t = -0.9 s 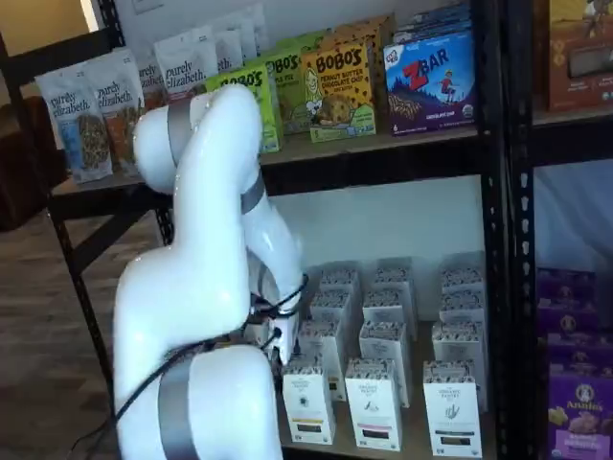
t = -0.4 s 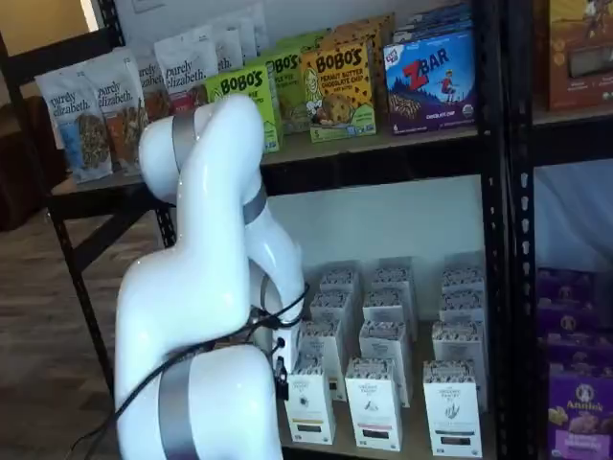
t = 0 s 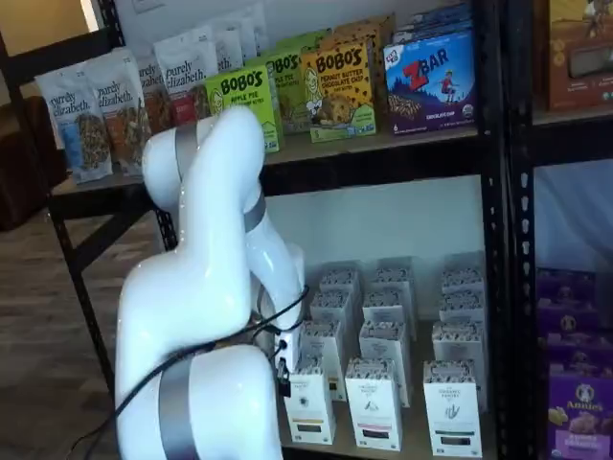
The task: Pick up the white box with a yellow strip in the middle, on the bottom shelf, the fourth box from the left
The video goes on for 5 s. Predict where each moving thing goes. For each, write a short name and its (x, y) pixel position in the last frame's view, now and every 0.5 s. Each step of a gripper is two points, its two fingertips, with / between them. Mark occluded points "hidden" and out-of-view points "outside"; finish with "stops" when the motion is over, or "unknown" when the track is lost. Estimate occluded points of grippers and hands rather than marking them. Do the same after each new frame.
gripper: (285, 385)/(295, 353) (289, 378)/(298, 347) (294, 375)/(303, 344) (300, 376)/(308, 347) (302, 378)/(310, 348) (306, 381)/(313, 350) (306, 383)/(313, 353) (306, 383)/(313, 355) (306, 382)/(312, 359) stops

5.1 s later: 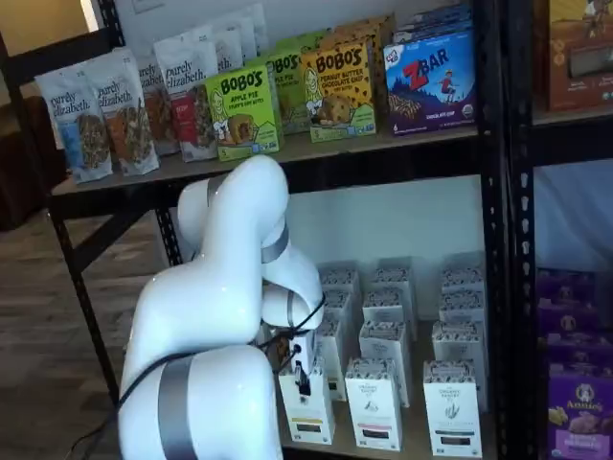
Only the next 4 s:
white box with yellow strip: (308, 400) (306, 400) (305, 406) (301, 415) (298, 421) (296, 424) (291, 424) (284, 418) (280, 412)
gripper: (306, 381)/(310, 362) (302, 382)/(307, 363) (301, 389)/(306, 370) (296, 396)/(301, 376) (292, 402)/(298, 382) (290, 405)/(296, 384) (283, 405)/(290, 382) (274, 395)/(281, 373) (268, 387)/(276, 364)

